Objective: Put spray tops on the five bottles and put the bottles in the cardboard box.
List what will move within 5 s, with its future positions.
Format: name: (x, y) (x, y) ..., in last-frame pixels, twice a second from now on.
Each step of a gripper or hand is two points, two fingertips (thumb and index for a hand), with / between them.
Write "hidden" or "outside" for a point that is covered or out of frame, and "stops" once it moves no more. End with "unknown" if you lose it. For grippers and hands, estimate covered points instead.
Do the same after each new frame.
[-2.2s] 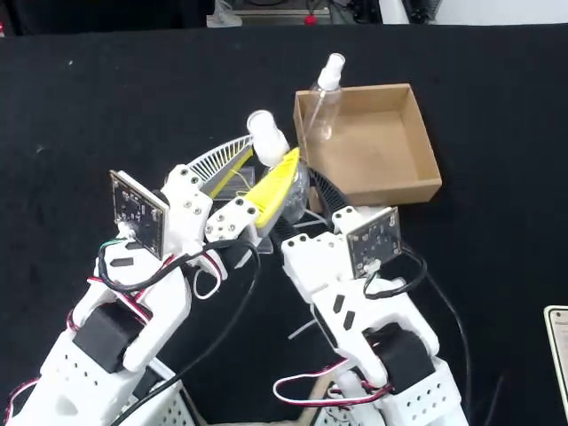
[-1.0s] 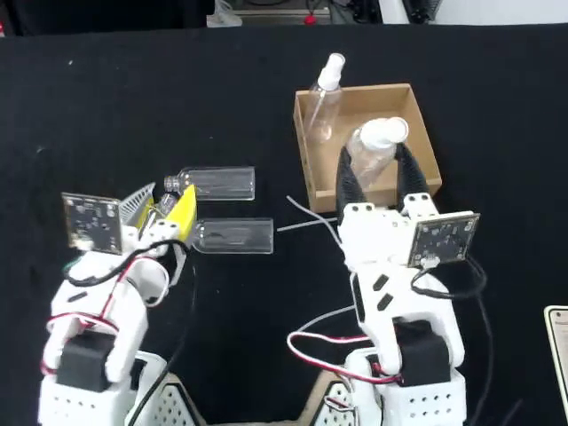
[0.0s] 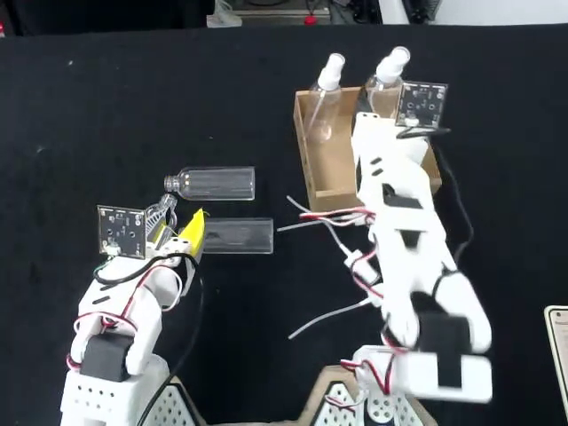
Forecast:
clear plastic bottle: (382, 103) (379, 97) (376, 91) (374, 95) (372, 102) (370, 108) (374, 108) stops
white spray top: (388, 75) (386, 69) (383, 63) (380, 67) (378, 73) (377, 79) (384, 78) stops
right gripper: (363, 88)/(405, 88) (361, 83)/(401, 83) (359, 78)/(397, 78) (356, 82)/(394, 82) (356, 88)/(392, 88) (355, 95)/(391, 95) (356, 99)/(395, 98) (356, 99)/(399, 99) (359, 95)/(403, 95) (361, 100)/(408, 100) (355, 131)/(402, 129)
human hand: outside outside (401, 406)/(422, 385) (400, 407)/(420, 385) (395, 411)/(416, 387) (390, 415)/(412, 389) (387, 418)/(407, 390) (388, 420)/(408, 389) outside outside outside

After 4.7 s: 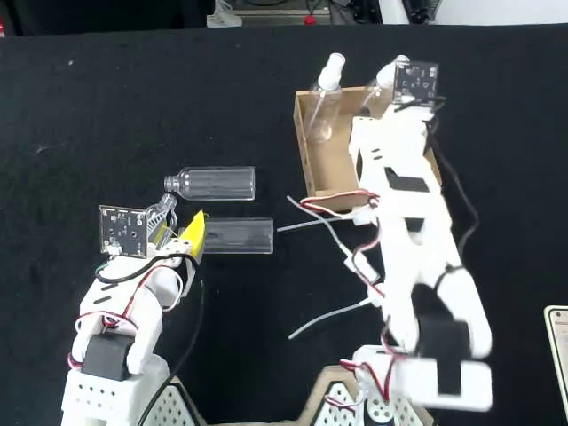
clear plastic bottle: (228, 236) (228, 236) (228, 236) (228, 236) (228, 236) (252, 254) (259, 263) (255, 265) (251, 268) (309, 244) (431, 206)
left gripper: (169, 208)/(202, 210) (169, 208)/(202, 210) (131, 209)/(167, 205) (48, 223)/(75, 200) (36, 228)/(62, 201) (38, 228)/(63, 201) (37, 227)/(62, 200) (35, 224)/(60, 198) stops
right gripper: (362, 106)/(409, 105) (350, 147)/(398, 145) (257, 202)/(299, 182) (202, 241)/(227, 211) (214, 258)/(234, 222) (229, 258)/(251, 233) (233, 257)/(257, 238) (229, 257)/(254, 238) (224, 257)/(251, 239) (283, 231)/(318, 220) (414, 187)/(452, 195)

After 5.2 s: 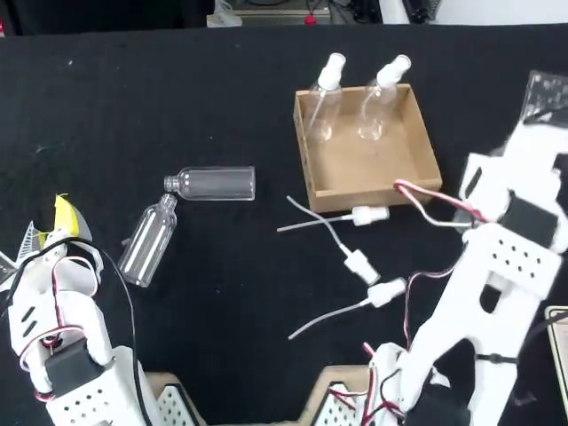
left gripper: (32, 221)/(58, 195) (37, 221)/(62, 196) (40, 221)/(66, 196) (42, 221)/(67, 196) stops
right gripper: (475, 170)/(512, 187) (478, 190)/(512, 207) (473, 201)/(504, 218) (474, 204)/(504, 221) (477, 206)/(508, 223) (477, 208)/(508, 226) (475, 210)/(506, 228) (476, 210)/(507, 227) (477, 208)/(510, 226) stops

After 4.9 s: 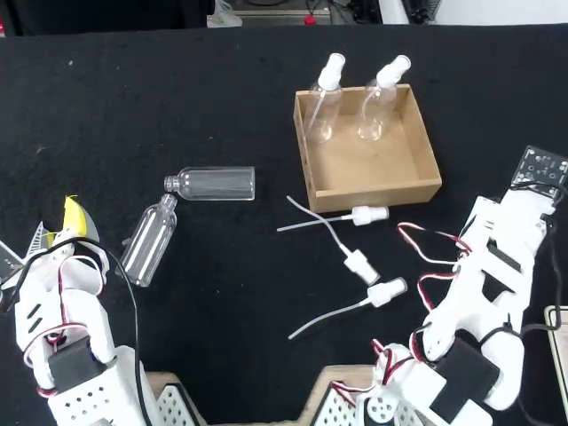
clear plastic bottle: hidden hidden hidden (502, 202) (484, 222) (481, 226) (488, 224) (493, 222) hidden hidden hidden
left gripper: (42, 221)/(67, 196) (62, 214)/(90, 194) (82, 207)/(112, 192) (102, 201)/(135, 190) (115, 204)/(147, 196) (117, 205)/(150, 197) (144, 213)/(178, 210) (196, 233)/(225, 239) (279, 266)/(291, 286) (362, 300)/(357, 333) (360, 301)/(357, 327)
right gripper: (478, 207)/(509, 225) (481, 200)/(516, 217) (484, 193)/(522, 210) (487, 186)/(528, 203) (470, 209)/(508, 225) (468, 213)/(505, 229) (473, 212)/(510, 229) (477, 212)/(514, 230) outside outside outside

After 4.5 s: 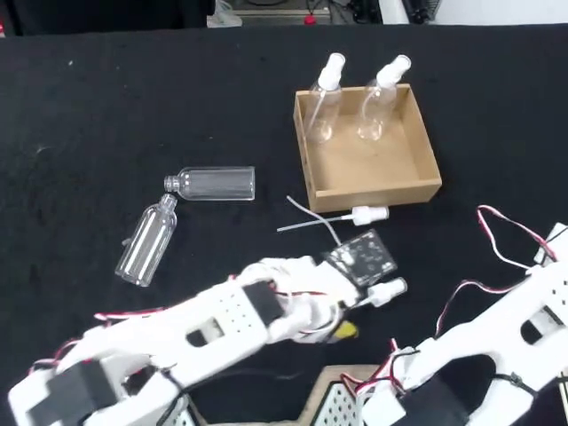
white spray top: (362, 303) (359, 307) (356, 311) (316, 311) (308, 306) hidden hidden hidden hidden hidden (169, 155)
left gripper: (362, 300)/(357, 333) (360, 301)/(357, 327) (359, 302)/(358, 321) (317, 301)/(318, 318) (306, 294)/(307, 332) (330, 287)/(332, 330) (341, 288)/(346, 330) (334, 292)/(339, 322) (292, 262)/(302, 280) (230, 208)/(250, 219) (168, 154)/(197, 158)

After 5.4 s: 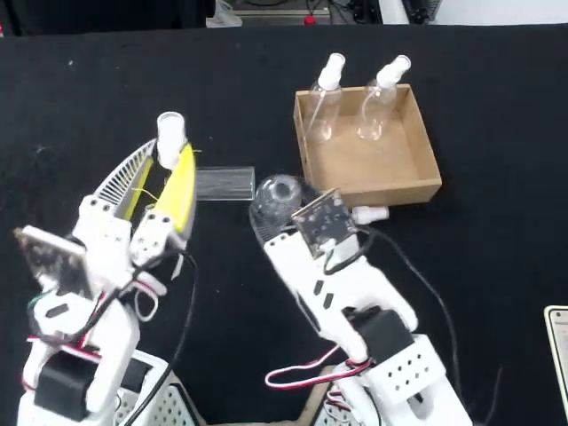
clear plastic bottle: (277, 203) (273, 209) (275, 209) (278, 215) stops
white spray top: (172, 153) (234, 149) (268, 156) (270, 153) (265, 147) (262, 145) (255, 141) (260, 148) (265, 154) (273, 169) (283, 191)
left gripper: (156, 139)/(190, 144) (216, 132)/(252, 146) (249, 138)/(285, 154) (252, 136)/(286, 150) (244, 131)/(279, 141) (241, 129)/(277, 139) (234, 126)/(269, 135) (241, 132)/(274, 142) (248, 139)/(279, 149) (228, 144)/(259, 152) (189, 148)/(223, 152)
right gripper: (251, 207)/(296, 179) (247, 215)/(292, 186) (248, 215)/(293, 186) (251, 222)/(294, 195) (251, 224)/(295, 196) (251, 224)/(295, 196) (251, 223)/(295, 196) (250, 221)/(294, 194) stops

